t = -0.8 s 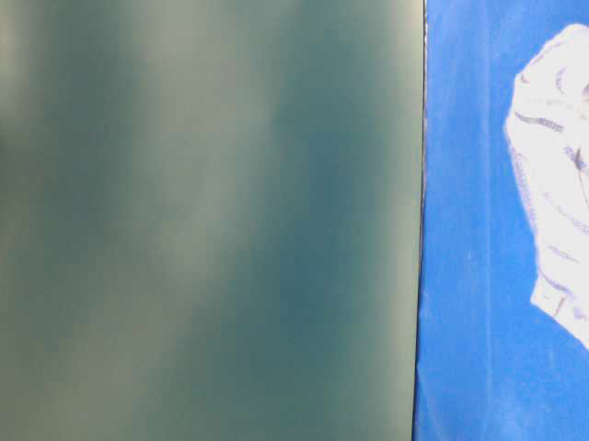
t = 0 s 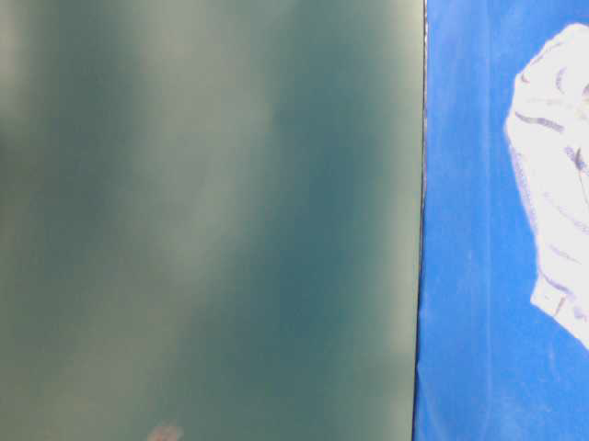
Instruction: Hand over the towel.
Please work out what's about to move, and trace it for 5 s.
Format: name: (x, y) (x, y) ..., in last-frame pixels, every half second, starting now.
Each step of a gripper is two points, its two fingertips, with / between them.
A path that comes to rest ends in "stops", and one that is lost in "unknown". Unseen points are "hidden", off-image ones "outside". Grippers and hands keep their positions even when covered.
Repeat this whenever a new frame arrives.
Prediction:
white towel with blue stripes: (563, 179) (563, 172) (563, 165) (431, 202) (299, 238) (269, 244) (267, 242) (268, 276) (267, 317) (252, 291) (212, 197)
left gripper: outside outside (587, 257)/(587, 241) (405, 272)/(409, 265) (221, 286)/(229, 289) (181, 289)/(190, 294) (179, 288)/(188, 293) (178, 289)/(187, 294) (173, 292)/(182, 297) (142, 294)/(161, 300) (88, 354)/(120, 339)
right gripper: outside outside outside outside outside outside outside (244, 255)/(263, 237) (265, 305)/(272, 289) (253, 272)/(257, 264) (205, 173)/(212, 167)

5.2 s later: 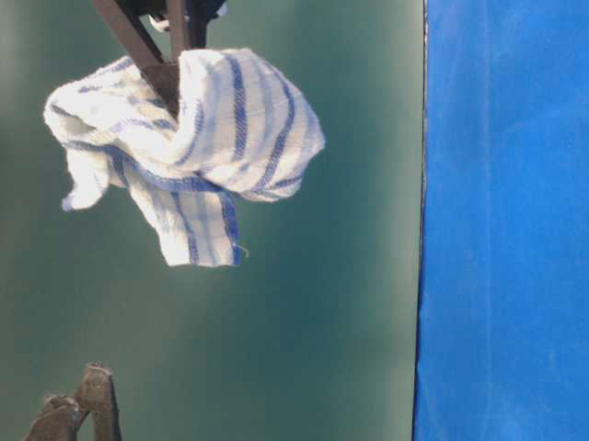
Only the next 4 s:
white towel with blue stripes: (189, 142) (313, 191) (433, 213) (531, 235) (538, 261) (543, 276) stops
left gripper: (63, 398)/(99, 367) (62, 396)/(99, 367) (65, 396)/(102, 366) (68, 396)/(105, 366) (69, 396)/(106, 366) (72, 396)/(108, 367) (75, 397)/(110, 368) outside outside
right gripper: (178, 118)/(185, 112) (311, 170)/(317, 164) (449, 186)/(450, 179) (521, 191)/(521, 184) (340, 156)/(349, 149) (206, 112)/(224, 112) (153, 68)/(179, 80) outside outside

